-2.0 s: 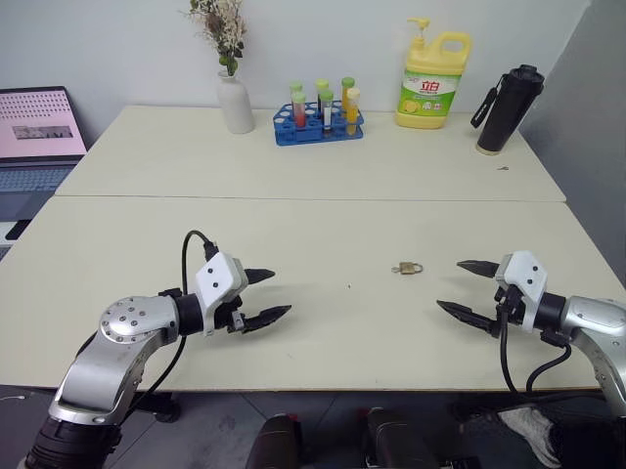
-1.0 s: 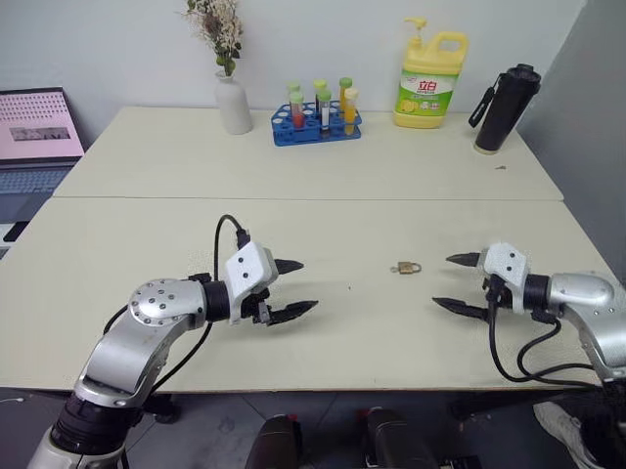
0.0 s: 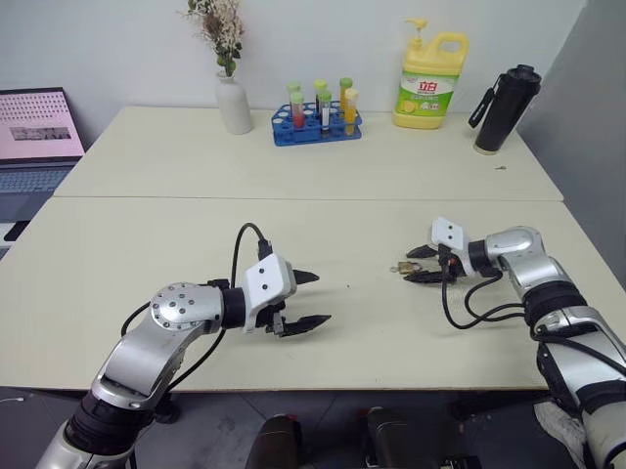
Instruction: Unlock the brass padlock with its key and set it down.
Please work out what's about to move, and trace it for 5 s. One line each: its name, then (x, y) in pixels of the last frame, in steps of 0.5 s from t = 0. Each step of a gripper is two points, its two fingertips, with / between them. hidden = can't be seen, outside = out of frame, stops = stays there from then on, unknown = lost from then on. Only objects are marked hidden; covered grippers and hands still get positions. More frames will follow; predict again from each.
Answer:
brass padlock: (410, 268) (410, 270) (406, 260) (399, 247) (393, 235) stops
small metal key: (396, 270) (395, 270) (391, 261) (383, 248) (377, 237) (375, 240) stops
left gripper: (320, 278)/(332, 316) (317, 274)/(330, 311) (331, 259)/(343, 289) (350, 244)/(361, 266) (369, 233)/(375, 240) (370, 236)/(376, 245) (371, 239)/(378, 250) (372, 241)/(379, 254) (375, 241)/(379, 248) stops
right gripper: (406, 255)/(403, 278) (405, 263)/(403, 277) (402, 253)/(401, 267) (395, 239)/(394, 254) (389, 228)/(389, 243) stops

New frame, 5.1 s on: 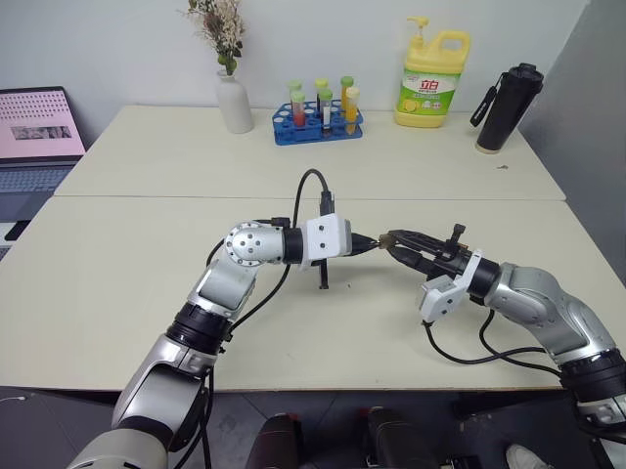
brass padlock: (391, 240) (392, 240) (391, 241) (390, 241) (389, 241) (385, 240) (382, 242) (384, 253) (385, 264) (385, 269) (383, 275)
left gripper: (379, 241)/(379, 244) (379, 239)/(379, 243) (378, 234)/(382, 249) (379, 234)/(386, 251) (384, 236)/(389, 248) (381, 237)/(385, 248) (379, 239)/(383, 250) (381, 250)/(385, 261) (382, 260)/(387, 273) (381, 264)/(387, 277) (379, 268)/(385, 281)
right gripper: (388, 232)/(387, 248) (389, 232)/(388, 248) (388, 232)/(387, 249) (387, 233)/(386, 250) (385, 233)/(386, 252) (395, 242)/(391, 271) (402, 251)/(394, 283) (398, 255)/(394, 273) (393, 259)/(393, 263) (392, 265)/(393, 269) (392, 274)/(393, 278)

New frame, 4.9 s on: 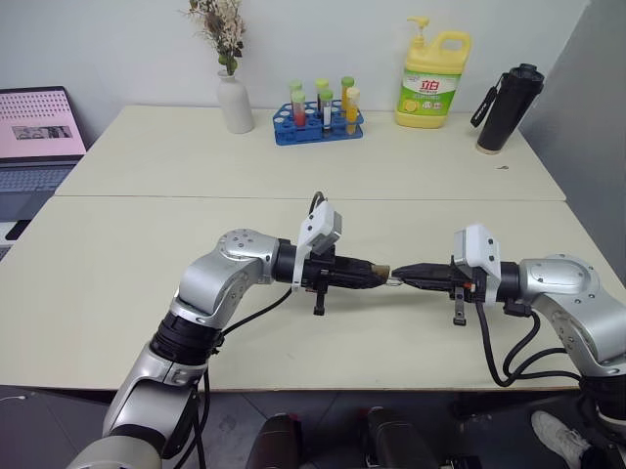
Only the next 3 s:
brass padlock: (384, 275) (379, 276) (370, 285) (370, 286) (364, 286) stops
left gripper: (380, 268)/(386, 281) (374, 269)/(380, 281) (367, 281)/(373, 289) (367, 282)/(376, 290) (349, 273)/(367, 292) (309, 261)/(321, 297) (301, 275)/(311, 315)
right gripper: (391, 272)/(392, 276) (397, 284)/(397, 288) (397, 278)/(388, 311) (404, 270)/(390, 316) (406, 271)/(392, 316) (409, 272)/(396, 317) (412, 275)/(404, 320)

